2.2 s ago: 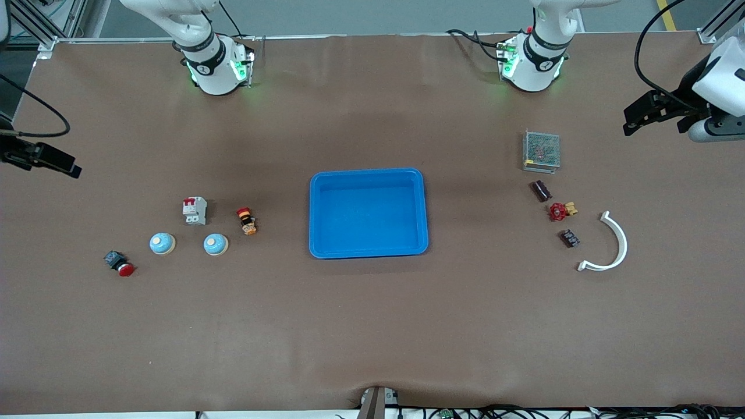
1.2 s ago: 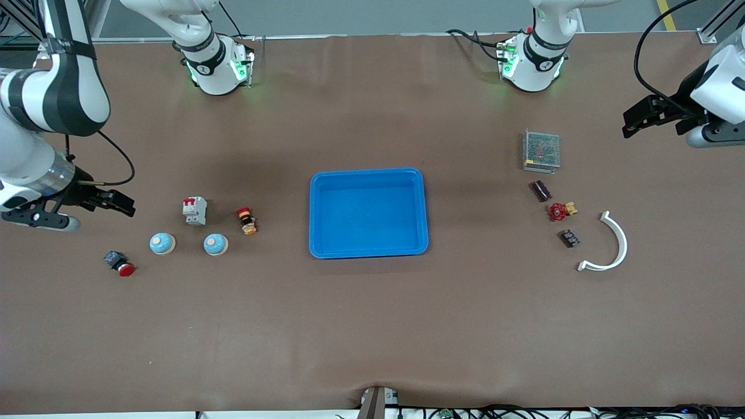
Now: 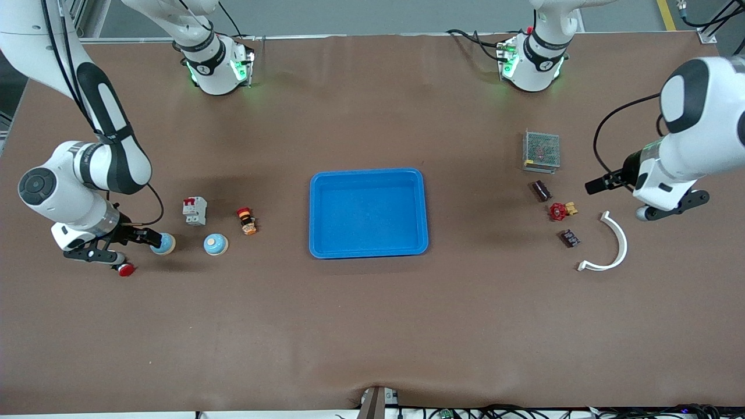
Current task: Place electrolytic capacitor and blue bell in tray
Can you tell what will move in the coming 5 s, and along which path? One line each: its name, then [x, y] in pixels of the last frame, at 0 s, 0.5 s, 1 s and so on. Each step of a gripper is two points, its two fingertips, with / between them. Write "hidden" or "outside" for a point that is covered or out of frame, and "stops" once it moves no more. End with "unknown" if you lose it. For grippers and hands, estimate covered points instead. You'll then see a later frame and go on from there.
blue bell: [162, 243] [162, 243] [162, 243] [166, 242] [171, 241] [188, 241] [223, 244] [259, 246] [290, 247] [312, 245] [325, 242]
short black electrolytic capacitor: [568, 237] [568, 237] [568, 237] [568, 237] [568, 237] [554, 236] [519, 232] [484, 227] [448, 222] [416, 213] [400, 208]
robot's left gripper: [590, 188]/[625, 177] [573, 211]/[601, 195] [572, 224]/[597, 209] [571, 236]/[590, 223] [568, 239]/[582, 229] [567, 242]/[575, 236] [558, 246]/[566, 240] [506, 238]/[514, 231] [446, 221]/[453, 212] [418, 212]/[425, 204] [405, 206]/[411, 197]
robot's right gripper: [127, 242]/[158, 245] [138, 245]/[167, 248] [145, 242]/[173, 245] [149, 241]/[174, 244] [155, 241]/[174, 244] [178, 234]/[194, 245] [225, 230]/[237, 248] [251, 234]/[260, 254] [292, 238]/[300, 258] [309, 235]/[316, 256] [322, 230]/[326, 251]

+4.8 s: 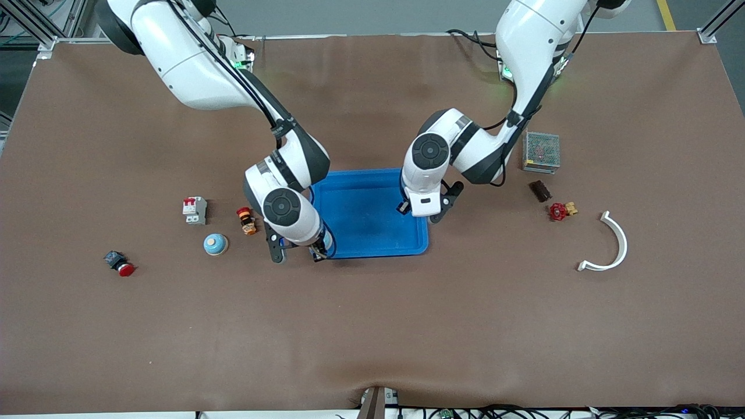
blue bell: [322, 243] [329, 241] [339, 234] [340, 231] stops
robot's left gripper: [409, 206]/[415, 198] [398, 205]/[405, 196] [397, 206]/[405, 195] [398, 217]/[414, 192] [451, 219]/[470, 191] [504, 215]/[526, 193] [524, 207]/[544, 191] [529, 199]/[548, 185] [532, 196]/[549, 183] [536, 193]/[543, 187] [536, 202]/[544, 196]
robot's right gripper: [318, 231]/[323, 252] [326, 230]/[329, 251] [337, 223]/[341, 243] [339, 221]/[343, 242] [330, 209]/[337, 238] [313, 205]/[324, 234] [235, 214]/[261, 238] [207, 223]/[238, 238] [205, 221]/[237, 227] [183, 232]/[215, 233] [192, 245]/[222, 245]

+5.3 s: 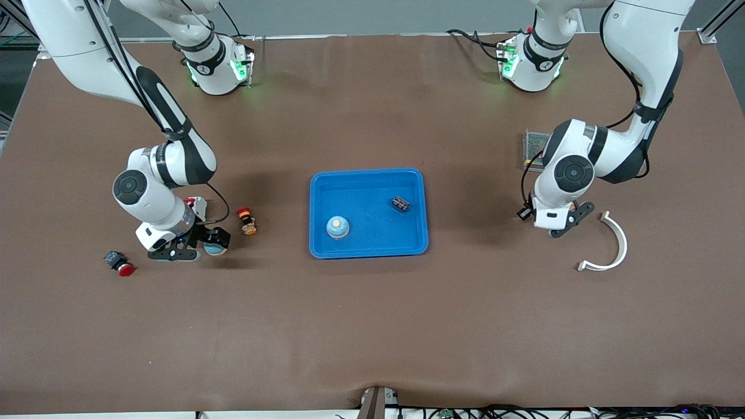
blue bell: [215, 244] [215, 244] [216, 244] [227, 240] [256, 229] [290, 214] [323, 198] [334, 191] [334, 196] stops
dark brown electrolytic capacitor: [527, 212] [502, 226] [460, 237] [425, 238] [405, 229] stops
robot's left gripper: [529, 211]/[536, 205] [504, 226]/[510, 218] [458, 237]/[463, 229] [422, 237]/[426, 228] [402, 229]/[405, 221] [399, 231]/[403, 220] [399, 247]/[409, 219] [437, 250]/[456, 223] [490, 242]/[519, 219] [548, 215]/[588, 198] [579, 186]/[625, 172]
robot's right gripper: [196, 245]/[225, 246] [198, 245]/[226, 245] [207, 248]/[226, 248] [216, 243]/[235, 244] [245, 229]/[265, 232] [283, 216]/[302, 218] [314, 198]/[334, 200] [326, 188]/[346, 190] [326, 194]/[346, 197] [329, 196]/[348, 200] [331, 197]/[350, 201]

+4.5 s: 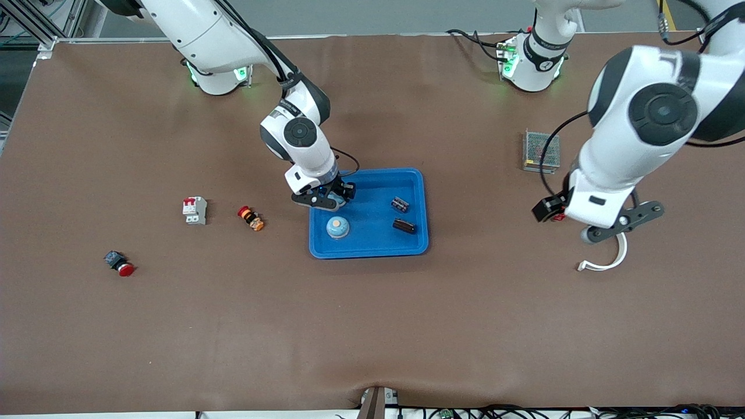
robot's left gripper: [544, 218]/[583, 201] [578, 188]/[623, 174] [614, 165]/[665, 156] [637, 146]/[689, 140] [640, 141]/[691, 137] [643, 140]/[693, 135] [642, 140]/[689, 136] [638, 142]/[686, 137] [627, 141]/[675, 138] [627, 141]/[675, 138] [630, 134]/[678, 130]
robot's right gripper: [329, 196]/[348, 200] [331, 197]/[350, 201] [326, 198]/[352, 205] [309, 199]/[338, 212] [228, 242]/[259, 255] [170, 257]/[203, 264] [96, 244]/[134, 246] [57, 218]/[101, 221] [43, 196]/[90, 199] [69, 189]/[118, 187] [40, 189]/[89, 190]

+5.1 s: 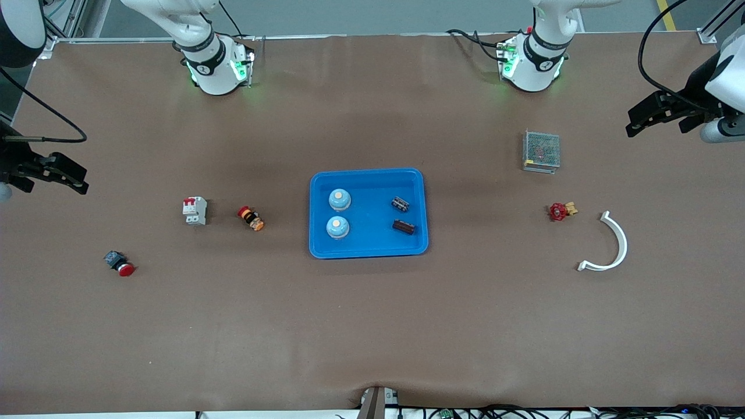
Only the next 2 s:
robot's right gripper: [34, 188]/[84, 190] [22, 185]/[72, 188] [16, 180]/[66, 184] [22, 178]/[72, 181] [44, 177]/[87, 179]

